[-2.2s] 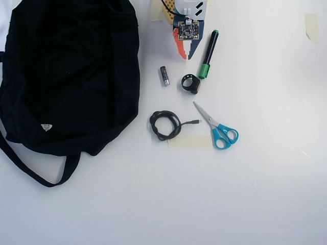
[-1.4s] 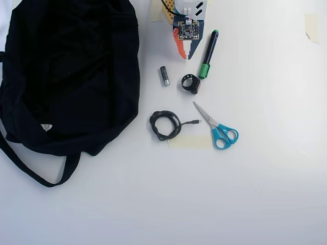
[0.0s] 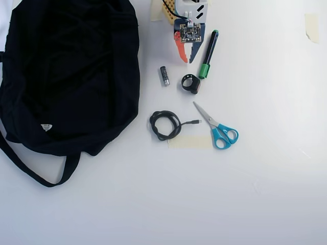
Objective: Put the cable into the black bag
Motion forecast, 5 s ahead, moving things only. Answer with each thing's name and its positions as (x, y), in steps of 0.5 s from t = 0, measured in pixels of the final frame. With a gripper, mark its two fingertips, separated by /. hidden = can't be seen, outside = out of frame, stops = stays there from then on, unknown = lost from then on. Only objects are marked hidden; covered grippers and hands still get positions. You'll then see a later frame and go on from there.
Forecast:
gripper: (186, 66)/(186, 66) (197, 90)/(198, 90) (204, 139)/(204, 139) (198, 168)/(199, 168) (198, 168)/(198, 168) (191, 130)/(191, 130) (187, 101)/(187, 101) (181, 103)/(181, 103) (175, 111)/(182, 116) (171, 116)/(184, 125) (169, 125)/(182, 132)

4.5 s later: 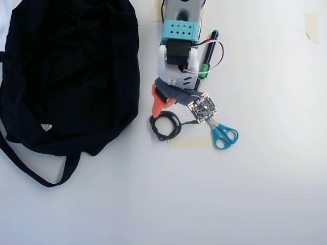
coiled black cable: (169, 125) (169, 125) (169, 125) (169, 125) (169, 125) (169, 125) (169, 125) (169, 125) (169, 125) (178, 121) (180, 117)
gripper: (171, 116)/(184, 125) (169, 125)/(182, 132) (167, 132)/(182, 142) (167, 135)/(181, 146) (162, 134)/(175, 145) (161, 133)/(176, 147) (164, 133)/(179, 147) (163, 134)/(177, 146) (163, 134)/(172, 142) (163, 134)/(165, 135) (164, 131)/(164, 132)

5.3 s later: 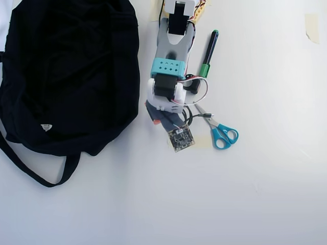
coiled black cable: (180, 115) (187, 114) (194, 113) (172, 74) (102, 46) (75, 39) (73, 39) stops
gripper: (163, 129)/(164, 129) (171, 134)/(172, 134) (175, 126)/(175, 127) (157, 73)/(157, 74) (93, 44)/(92, 44) (40, 24)/(37, 25) (157, 79)/(157, 79) (176, 59)/(176, 59) (184, 64)/(184, 64) (182, 61)/(182, 61) (181, 61)/(182, 61)

